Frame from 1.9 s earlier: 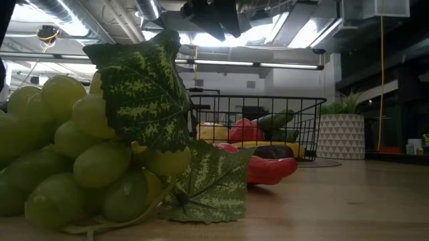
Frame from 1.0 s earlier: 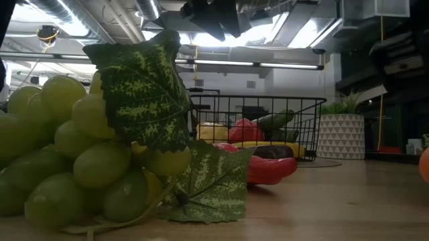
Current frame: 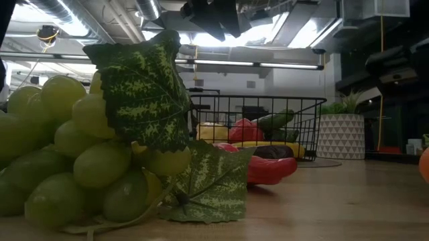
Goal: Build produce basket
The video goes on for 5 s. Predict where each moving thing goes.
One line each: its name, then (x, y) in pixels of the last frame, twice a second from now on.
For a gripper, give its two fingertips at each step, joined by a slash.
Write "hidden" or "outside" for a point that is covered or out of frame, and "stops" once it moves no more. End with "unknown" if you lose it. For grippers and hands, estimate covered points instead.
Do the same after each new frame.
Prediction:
orange tomato cluster: (425, 165) (385, 153) (345, 140) (320, 122) (304, 101) (294, 84) (285, 70) (283, 90) (283, 133) stops
robot's right gripper: outside outside (355, 126)/(355, 126) (315, 113)/(315, 113) (284, 64)/(284, 64) (297, 78)/(297, 78) (294, 63)/(294, 63) (289, 64)/(290, 65) (288, 63)/(290, 66) (315, 40)/(313, 50) (368, 71)/(361, 80)

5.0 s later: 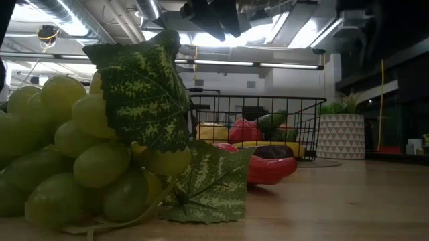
long dark purple eggplant: (269, 154) (269, 154) (269, 154) (269, 154) (269, 154) (269, 154) (269, 154) (287, 159) (276, 156) (285, 157) (306, 159)
robot's left gripper: (226, 41)/(239, 37) (227, 40)/(239, 36) (236, 47)/(252, 30) (256, 80)/(278, 68) (250, 104)/(275, 102) (185, 122)/(208, 128) (208, 147)/(232, 152) (254, 135)/(280, 134) (208, 147)/(232, 152) (232, 156)/(260, 155) (241, 154)/(268, 152)
robot's right gripper: (368, 71)/(361, 80) (424, 94)/(402, 104) (422, 89)/(400, 98) (415, 84)/(394, 93) stops

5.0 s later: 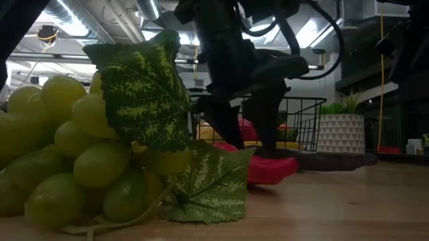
long dark purple eggplant: (306, 159) (308, 159) (308, 159) (308, 159) (307, 159) (302, 158) (246, 93) (263, 41) (250, 50) (256, 72) (248, 69)
robot's left gripper: (241, 154)/(268, 152) (234, 110)/(255, 110) (214, 71)/(230, 72) (164, 20)/(182, 17) (135, 24)/(152, 25) (67, 91)/(90, 90) (60, 131)/(82, 126) (67, 128)/(88, 123) (71, 125)/(91, 120) stops
robot's right gripper: (415, 84)/(394, 93) (380, 103)/(368, 106) (350, 137)/(341, 137) (336, 157)/(330, 154) (332, 185)/(327, 179) (329, 182)/(328, 181) (282, 126)/(281, 125) (280, 51)/(281, 49) (271, 62)/(271, 62) (276, 80)/(277, 80) (268, 76)/(269, 77)

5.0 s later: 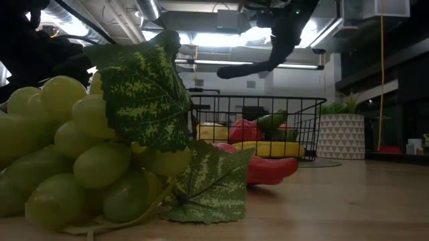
long dark purple eggplant: (248, 69) (244, 96) (241, 118) stops
robot's left gripper: (71, 125)/(91, 120) (71, 125)/(91, 120) (71, 125)/(91, 120) (71, 126)/(92, 120) (89, 93)/(96, 63) outside outside outside outside outside outside
robot's right gripper: (268, 76)/(269, 77) (265, 75)/(267, 76) (270, 75)/(275, 80) (281, 56)/(279, 63) (326, 44)/(314, 52) (333, 38)/(318, 46) stops

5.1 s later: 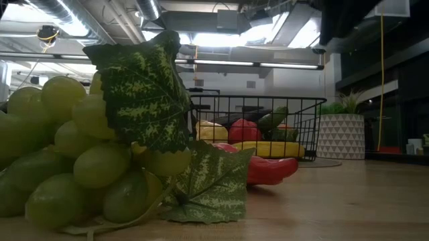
purple grape bunch: hidden hidden hidden hidden hidden hidden hidden (93, 58) (232, 21) (237, 47) (243, 73)
robot's left gripper: outside outside outside outside outside outside (26, 107)/(26, 107) outside outside (237, 14)/(237, 14) (237, 46)/(237, 46)
robot's right gripper: (337, 45)/(322, 52) (342, 58)/(326, 62) (342, 58)/(326, 62) (342, 58)/(326, 62) (343, 58)/(328, 63) (356, 64)/(339, 67) (377, 70)/(362, 70) (388, 70)/(371, 70) outside outside outside

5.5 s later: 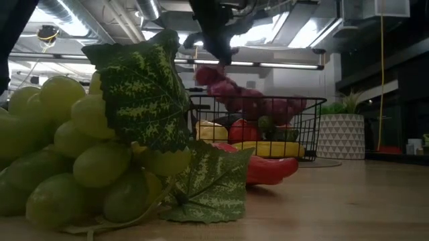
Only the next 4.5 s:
purple grape bunch: (248, 98) (246, 100) (244, 102) (242, 105) (242, 106) (244, 106) (249, 106) stops
robot's left gripper: (230, 64)/(230, 64) (239, 87)/(242, 86) (239, 88)/(249, 86) (247, 48)/(260, 45) (199, 63)/(211, 68) (209, 99)/(221, 104) (209, 85)/(220, 91) (205, 71)/(216, 75) (191, 57)/(203, 51) (27, 49)/outside

